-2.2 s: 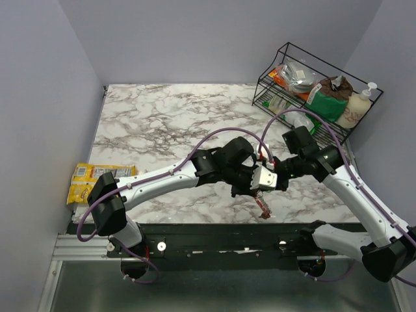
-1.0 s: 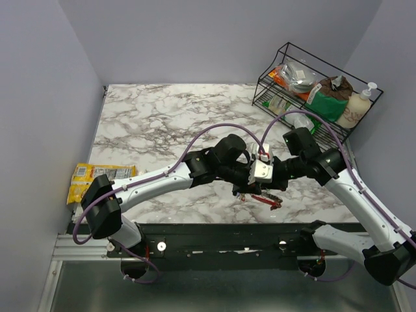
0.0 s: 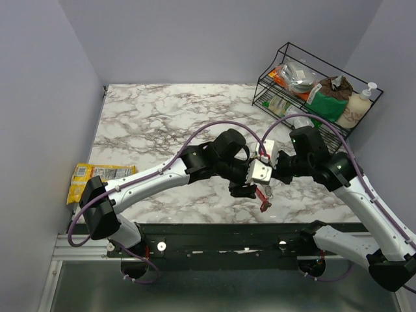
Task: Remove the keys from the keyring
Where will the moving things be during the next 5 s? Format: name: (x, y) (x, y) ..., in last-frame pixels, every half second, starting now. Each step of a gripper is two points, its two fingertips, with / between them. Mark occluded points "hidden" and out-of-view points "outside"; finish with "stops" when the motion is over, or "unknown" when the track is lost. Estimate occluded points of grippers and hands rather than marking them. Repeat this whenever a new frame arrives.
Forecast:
red and silver keyring with keys: (263, 194) (262, 189) (261, 185) (263, 183) (268, 185) (269, 185) (271, 187) (271, 187) (270, 188) (268, 190) (267, 192)
robot's left gripper: (258, 180)/(256, 196) (245, 166)/(243, 186) (244, 159)/(245, 181) (246, 157)/(247, 178) (253, 153)/(255, 173) (262, 159)/(263, 171) (267, 168)/(266, 179) (268, 174)/(268, 179) (268, 176)/(268, 176) (266, 176)/(266, 176) (263, 178)/(263, 178)

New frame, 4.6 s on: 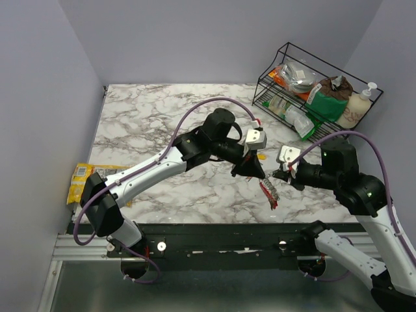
red and silver keyring with keys: (268, 190) (267, 193) (266, 200) (262, 202) (267, 200) (268, 198) (272, 190) (272, 184) (268, 184) (270, 185) (274, 185)
robot's left gripper: (265, 177)/(265, 177) (263, 180)/(263, 180) (264, 187)/(264, 187) (264, 188)/(264, 188) (264, 187)/(264, 187) (267, 188)/(267, 188) (270, 189)/(270, 189) (271, 189)/(271, 189) (273, 192)/(273, 192) (264, 164)/(264, 166) (268, 167)/(268, 174)
robot's right gripper: (274, 173)/(274, 173) (269, 177)/(269, 177) (270, 186)/(270, 186) (270, 190)/(270, 190) (270, 185)/(270, 185) (271, 184)/(271, 184) (275, 180)/(275, 180) (276, 169)/(276, 169) (275, 165)/(275, 165) (280, 168)/(280, 168) (283, 168)/(283, 168)

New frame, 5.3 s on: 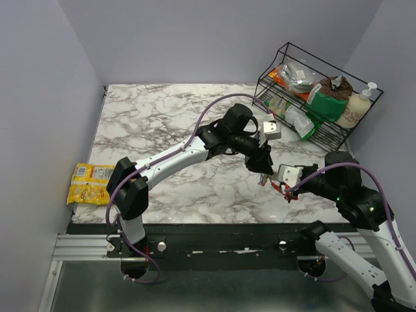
robot's left gripper: (273, 165)/(273, 173) (279, 172)/(279, 180) (281, 173)/(281, 178) (283, 175)/(283, 175) (285, 176)/(285, 176) (284, 170)/(284, 170) (282, 166)/(282, 166) (281, 166)/(281, 166) (280, 164)/(280, 164) (282, 171)/(282, 171) (281, 170)/(281, 170)

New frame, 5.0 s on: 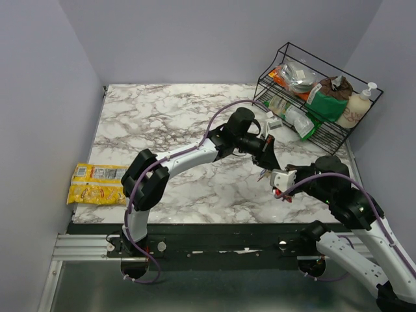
red and silver keyring with keys: (276, 183) (272, 180) (269, 176) (268, 182) (275, 186) (281, 189) (282, 187) (282, 184) (279, 182) (277, 183) (276, 187)
robot's left gripper: (281, 170)/(281, 170) (277, 162)/(277, 162) (275, 159)/(276, 159) (281, 163)/(282, 165) (285, 175)/(285, 176) (285, 178)/(285, 178) (286, 176)/(286, 178) (287, 176)/(287, 176) (285, 173)/(285, 173) (280, 169)/(280, 169) (279, 170)/(279, 170)
robot's right gripper: (287, 165)/(287, 165) (287, 167)/(287, 167) (286, 169)/(286, 169) (285, 171)/(285, 171) (287, 171)/(287, 171) (287, 169)/(287, 169) (288, 166)/(288, 166) (289, 165)/(289, 165) (291, 163)/(291, 163) (287, 164)/(287, 164) (280, 171)/(280, 171)

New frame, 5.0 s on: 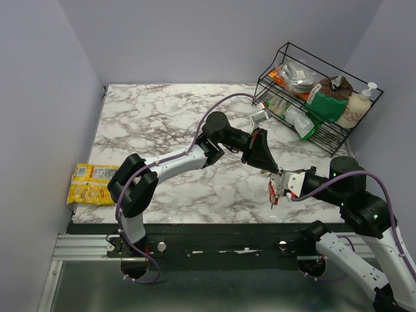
red and silver keyring with keys: (276, 187) (275, 183) (276, 178) (279, 174) (284, 171) (286, 171) (285, 174) (286, 176) (285, 175) (282, 177) (278, 180)
robot's left gripper: (279, 170)/(279, 170) (280, 168)/(280, 168) (282, 165)/(282, 165) (282, 168)/(282, 168) (280, 169)/(279, 170) (281, 152)/(282, 156) (285, 155)/(288, 162) (285, 160)/(288, 167) (286, 160)/(288, 165) (288, 162)/(288, 162) (284, 165)/(284, 165)
robot's right gripper: (280, 171)/(280, 171) (278, 159)/(278, 159) (283, 151)/(283, 151) (294, 147)/(294, 147) (299, 145)/(299, 145) (293, 152)/(293, 152) (290, 155)/(290, 155) (291, 157)/(291, 157) (291, 157)/(291, 157) (291, 159)/(291, 159) (290, 163)/(290, 163)

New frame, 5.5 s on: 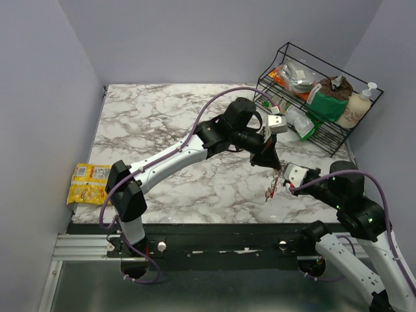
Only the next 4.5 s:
red and silver keyring with keys: (275, 183) (278, 183) (277, 180) (274, 176) (273, 175) (275, 177) (278, 180) (281, 182) (281, 184) (282, 188)
robot's left gripper: (281, 167)/(281, 167) (280, 168)/(280, 168) (280, 164)/(280, 164) (279, 161)/(279, 161) (280, 159)/(280, 159) (283, 162)/(283, 162) (284, 164)/(284, 164) (284, 166)/(284, 166) (284, 167)/(284, 167) (288, 173)/(288, 173)

